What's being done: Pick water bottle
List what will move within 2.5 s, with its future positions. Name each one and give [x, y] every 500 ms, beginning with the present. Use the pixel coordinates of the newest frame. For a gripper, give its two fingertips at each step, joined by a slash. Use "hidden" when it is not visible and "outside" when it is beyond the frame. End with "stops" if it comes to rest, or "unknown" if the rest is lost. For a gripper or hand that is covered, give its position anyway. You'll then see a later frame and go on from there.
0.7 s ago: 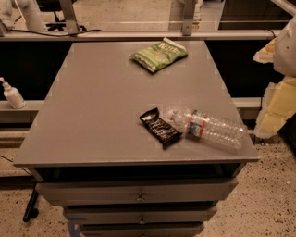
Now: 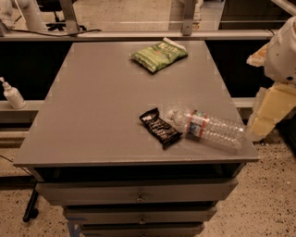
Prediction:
clear plastic water bottle: [208, 127] [208, 127] [208, 127] [208, 126] [207, 123] [207, 120]
robot gripper: [253, 138]/[248, 62] [231, 148]/[232, 78] [217, 155]/[222, 90] [208, 155]/[215, 99] [204, 145]/[210, 102] [200, 136]/[206, 105]

